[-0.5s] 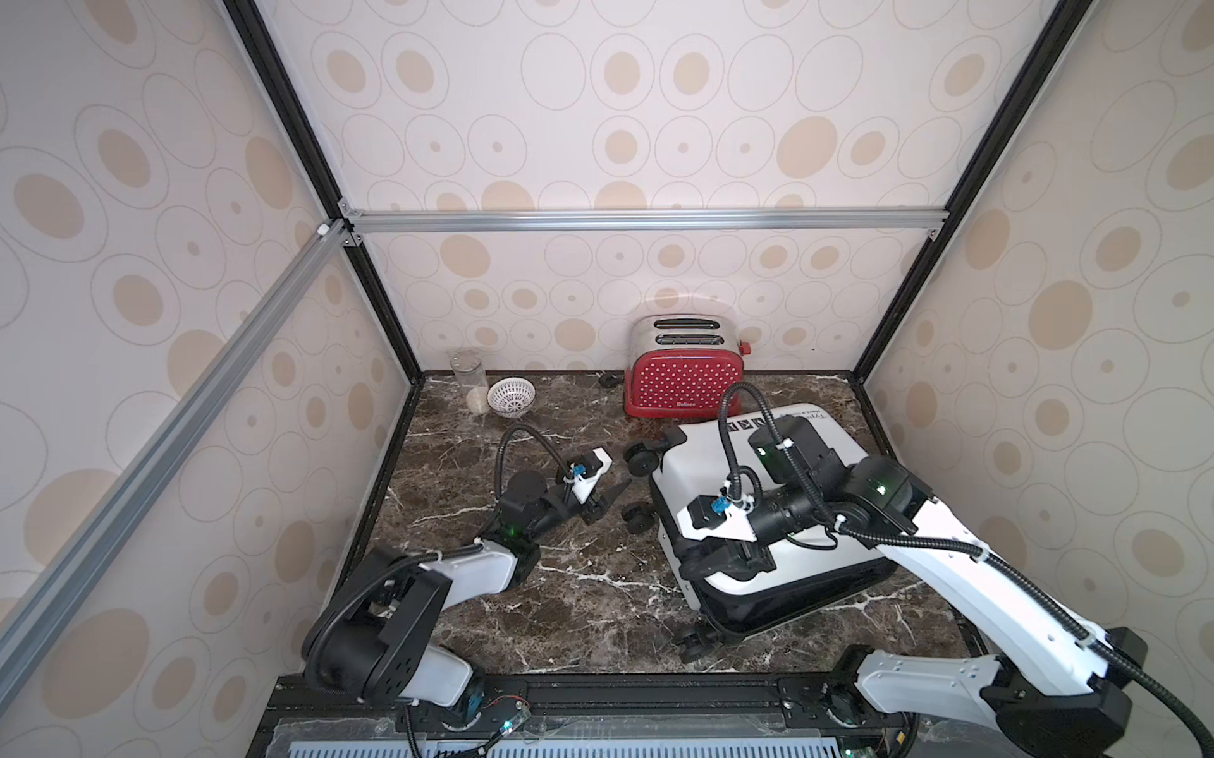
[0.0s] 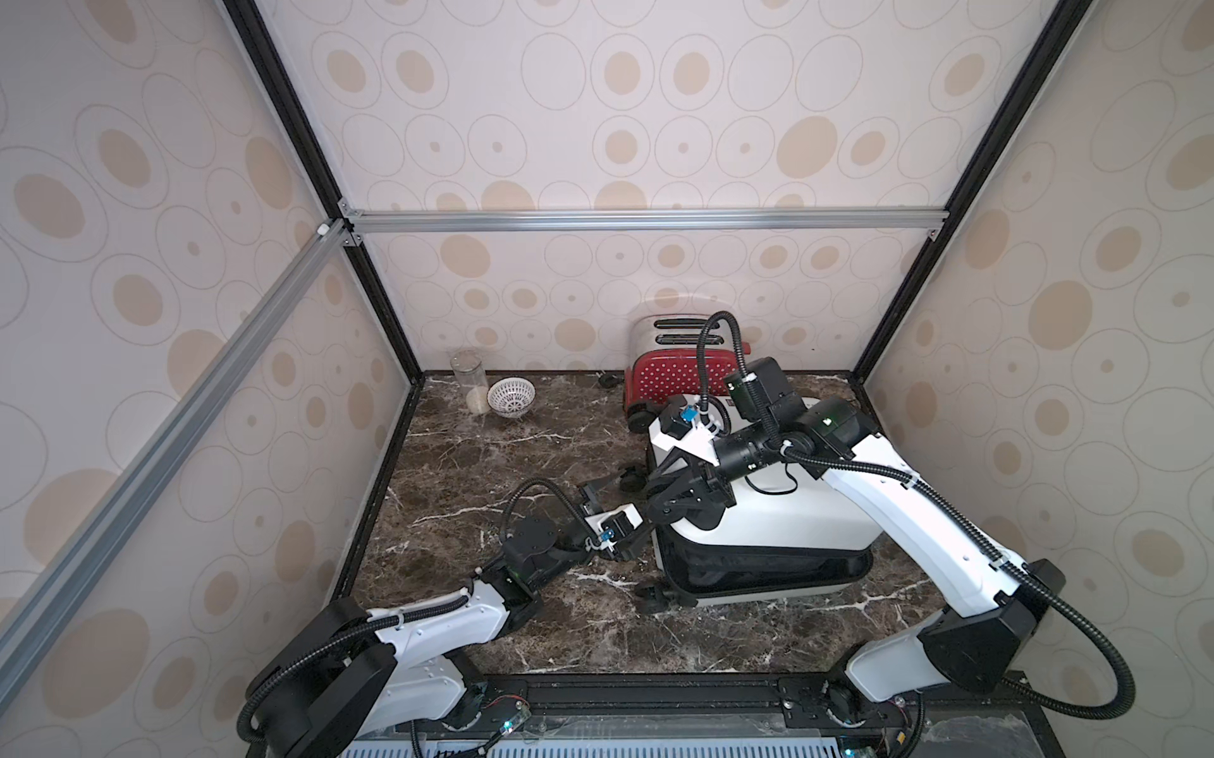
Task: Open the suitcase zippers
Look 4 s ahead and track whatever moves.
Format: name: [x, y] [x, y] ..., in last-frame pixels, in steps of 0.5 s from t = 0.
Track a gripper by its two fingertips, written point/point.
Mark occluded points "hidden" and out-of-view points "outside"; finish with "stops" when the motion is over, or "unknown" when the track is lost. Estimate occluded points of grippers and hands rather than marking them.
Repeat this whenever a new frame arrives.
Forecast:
white hard-shell suitcase with black lining: [763, 502] [758, 502] [754, 502] [740, 495] [685, 457] [677, 485] [677, 492] [677, 500] [677, 502]
robot's left gripper: [628, 475]/[656, 523] [647, 481]/[669, 512] [660, 489]/[660, 489] [647, 455]/[647, 455] [580, 371]/[580, 371] [557, 341]/[598, 354] [478, 425]/[527, 422] [447, 491]/[496, 480] [445, 470]/[492, 460]
robot's right gripper: [652, 501]/[649, 483] [649, 496]/[646, 479] [659, 485]/[657, 466] [741, 421]/[775, 387] [787, 395]/[833, 388] [759, 416]/[803, 416] [802, 454]/[849, 465] [794, 475]/[839, 485] [779, 472]/[824, 475]

